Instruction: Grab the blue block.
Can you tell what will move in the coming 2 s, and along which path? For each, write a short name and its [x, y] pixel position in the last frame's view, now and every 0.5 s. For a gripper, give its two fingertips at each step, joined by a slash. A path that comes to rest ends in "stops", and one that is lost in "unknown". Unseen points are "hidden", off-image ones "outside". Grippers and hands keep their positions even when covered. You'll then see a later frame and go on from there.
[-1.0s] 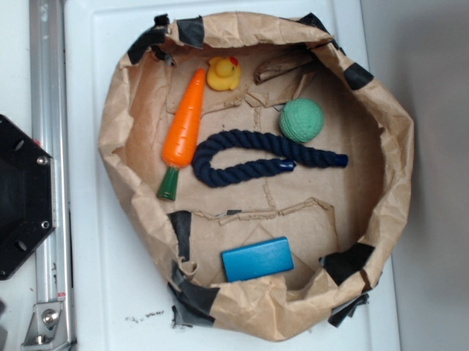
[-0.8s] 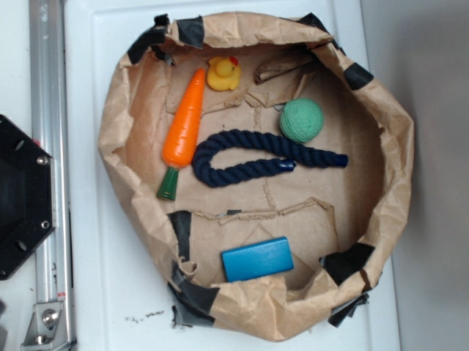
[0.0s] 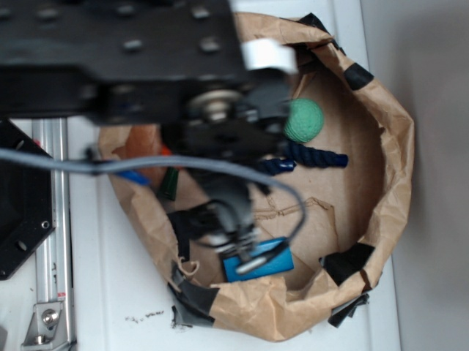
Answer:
black robot gripper: [194, 219]/[202, 95] [243, 267]/[258, 161] [293, 285]/[304, 190] [274, 280]/[277, 216] [254, 258]/[257, 218]

